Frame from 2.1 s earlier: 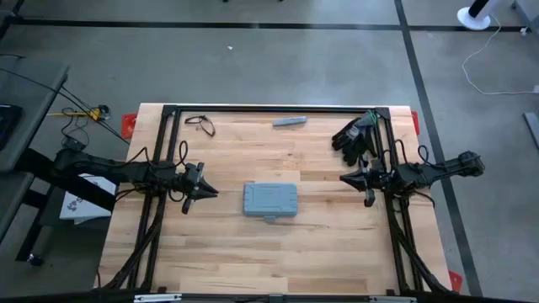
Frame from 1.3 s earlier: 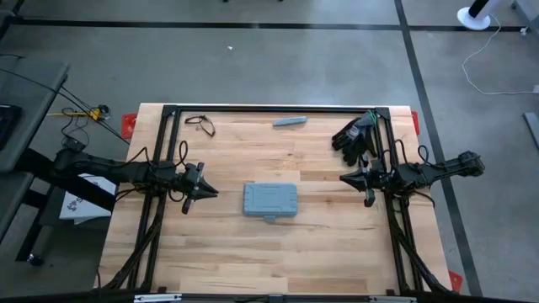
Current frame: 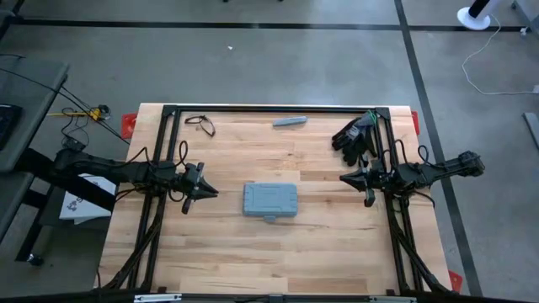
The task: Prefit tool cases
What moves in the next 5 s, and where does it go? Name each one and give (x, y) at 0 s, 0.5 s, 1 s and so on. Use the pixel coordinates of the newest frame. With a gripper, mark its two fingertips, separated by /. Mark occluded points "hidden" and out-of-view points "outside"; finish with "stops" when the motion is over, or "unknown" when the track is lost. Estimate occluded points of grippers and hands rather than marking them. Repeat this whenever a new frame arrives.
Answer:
robot's left gripper: (218, 193)/(217, 196) (218, 193)/(218, 196) (218, 166)/(219, 168) (206, 138)/(206, 137) (207, 136)/(206, 137) (216, 116)/(215, 118) (233, 117)/(233, 119) (242, 133)/(243, 135) (246, 161)/(247, 163) (242, 177)/(243, 179) (238, 194)/(239, 195)
robot's right gripper: (340, 178)/(340, 178) (340, 178)/(340, 178) (340, 178)/(340, 178) (342, 163)/(342, 163) (355, 142)/(355, 142) (388, 117)/(388, 117) (368, 105)/(368, 105) (328, 127)/(328, 127) (303, 145)/(303, 145) (308, 174)/(308, 174) (307, 197)/(307, 197)

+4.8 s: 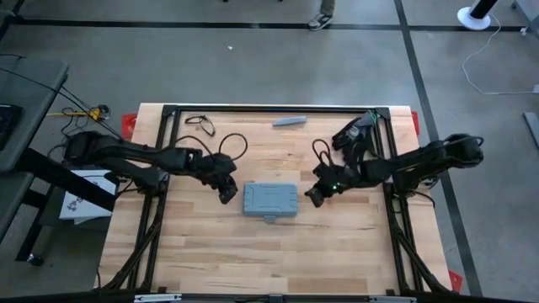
robot's left gripper: (237, 189)/(238, 190) (234, 199)/(235, 201) (239, 202)/(240, 203) (240, 202)/(241, 203) (258, 200)/(259, 201) (266, 199)/(266, 200) (254, 204)/(254, 205) (241, 192)/(242, 193) (233, 201)/(234, 202) (241, 211)/(242, 212) (246, 208)/(247, 209)
robot's right gripper: (305, 194)/(305, 194) (308, 198)/(308, 198) (305, 201)/(305, 201) (305, 201)/(305, 201) (309, 195)/(309, 195) (316, 187)/(316, 187) (316, 187)/(316, 187) (312, 190)/(312, 190) (301, 204)/(301, 204) stops

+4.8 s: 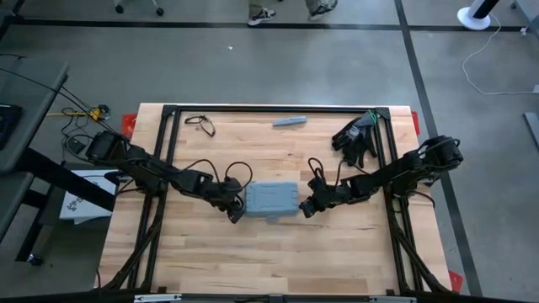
blue-gray plastic tool case: (271, 199) (272, 199) (272, 199) (272, 197) (270, 194) (266, 192) (261, 188) (252, 188) stops
robot's left gripper: (244, 209)/(245, 211) (246, 208)/(247, 210) (246, 207)/(247, 208) (245, 197)/(246, 199) (244, 192)/(245, 193) (239, 177)/(240, 178) (244, 159)/(245, 160) (259, 156)/(260, 157) (260, 168)/(260, 169) (216, 163)/(217, 163) (219, 173)/(220, 173)
robot's right gripper: (299, 207)/(299, 207) (298, 207)/(298, 207) (299, 205)/(299, 205) (298, 200)/(298, 200) (297, 196)/(297, 196) (291, 191)/(291, 191) (290, 186)/(290, 186) (288, 166)/(288, 166) (288, 176)/(288, 176) (293, 190)/(293, 190) (272, 207)/(272, 207)

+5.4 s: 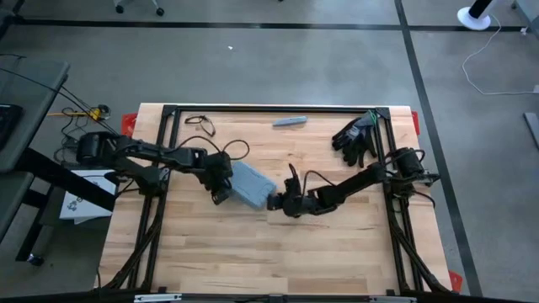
blue-gray plastic tool case: (249, 184) (243, 178) (254, 181) (266, 184) (269, 185) (271, 188) (275, 192) stops
robot's left gripper: (227, 196)/(227, 196) (239, 194)/(239, 194) (214, 171)/(214, 171) (239, 196)/(239, 196) (241, 167)/(241, 167) (243, 191)/(243, 191) (247, 203)/(247, 203) (248, 204)/(248, 204) (244, 185)/(244, 185) (243, 184)/(243, 184) (247, 195)/(247, 195)
robot's right gripper: (268, 199)/(268, 199) (268, 186)/(268, 186) (273, 204)/(273, 204) (277, 206)/(277, 206) (283, 216)/(283, 216) (279, 211)/(283, 213) (286, 206)/(290, 208) (287, 205)/(287, 205) (287, 203)/(287, 203) (272, 190)/(272, 190) (265, 183)/(265, 183)

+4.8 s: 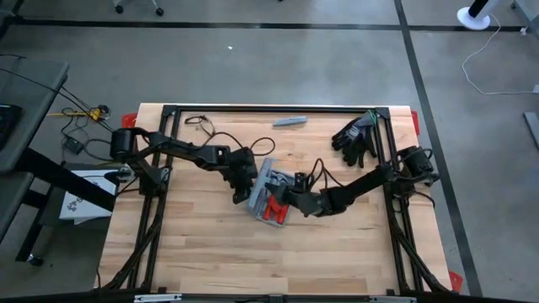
robot's left gripper: (253, 196)/(253, 196) (234, 181)/(234, 181) (237, 167)/(237, 167) (255, 185)/(255, 185) (257, 195)/(257, 195) (258, 192)/(258, 192) (252, 202)/(252, 202) (248, 186)/(248, 186) (249, 171)/(249, 171) (252, 170)/(252, 170) (247, 186)/(247, 186)
robot's right gripper: (266, 184)/(266, 184) (263, 180)/(263, 180) (261, 175)/(261, 175) (262, 175)/(262, 175) (258, 170)/(259, 171) (265, 172)/(267, 172) (295, 175)/(298, 174) (298, 198)/(300, 197) (294, 210)/(296, 209) (288, 212)/(290, 211) (277, 210)/(279, 210)

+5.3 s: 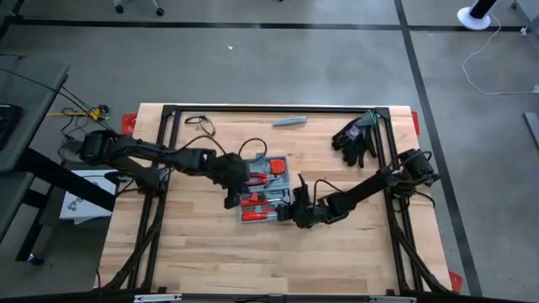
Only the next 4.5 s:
robot's left gripper: (250, 190)/(250, 191) (255, 194)/(253, 202) (257, 193)/(254, 204) (256, 194)/(254, 204) (255, 200)/(255, 200) (255, 197)/(255, 197) (256, 196)/(256, 196) (259, 191)/(258, 198) stops
robot's right gripper: (275, 209)/(277, 209) (275, 208)/(277, 208) (275, 208)/(277, 207) (275, 208)/(277, 207) (275, 208)/(277, 208) (275, 207)/(277, 207) (274, 204)/(276, 204) (274, 200)/(276, 200) (273, 198)/(275, 198) (274, 195)/(275, 195)

